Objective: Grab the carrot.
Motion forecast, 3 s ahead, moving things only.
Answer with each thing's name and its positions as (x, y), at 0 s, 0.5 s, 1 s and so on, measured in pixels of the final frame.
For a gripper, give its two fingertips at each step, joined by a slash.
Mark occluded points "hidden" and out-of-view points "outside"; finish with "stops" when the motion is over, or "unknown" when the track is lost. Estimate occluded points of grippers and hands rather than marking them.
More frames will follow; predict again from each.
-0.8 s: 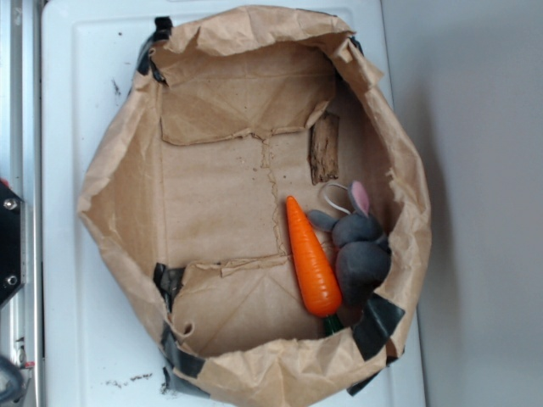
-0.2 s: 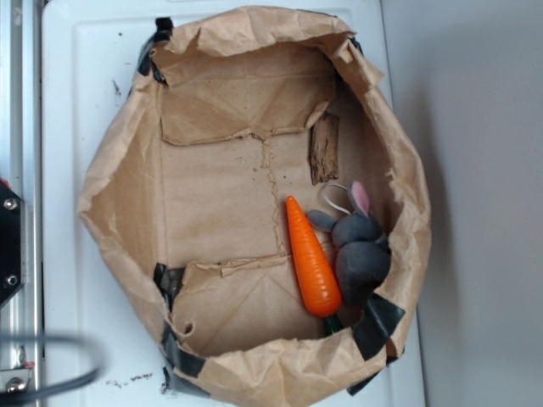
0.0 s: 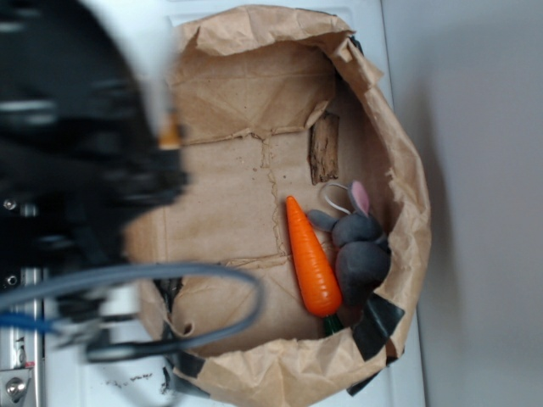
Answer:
black robot gripper: (165, 89)/(170, 193) (232, 100)/(234, 189) (274, 125)/(273, 204) (294, 186)/(286, 259) (328, 232)/(316, 299) (341, 232)/(332, 288) (338, 227)/(331, 276)

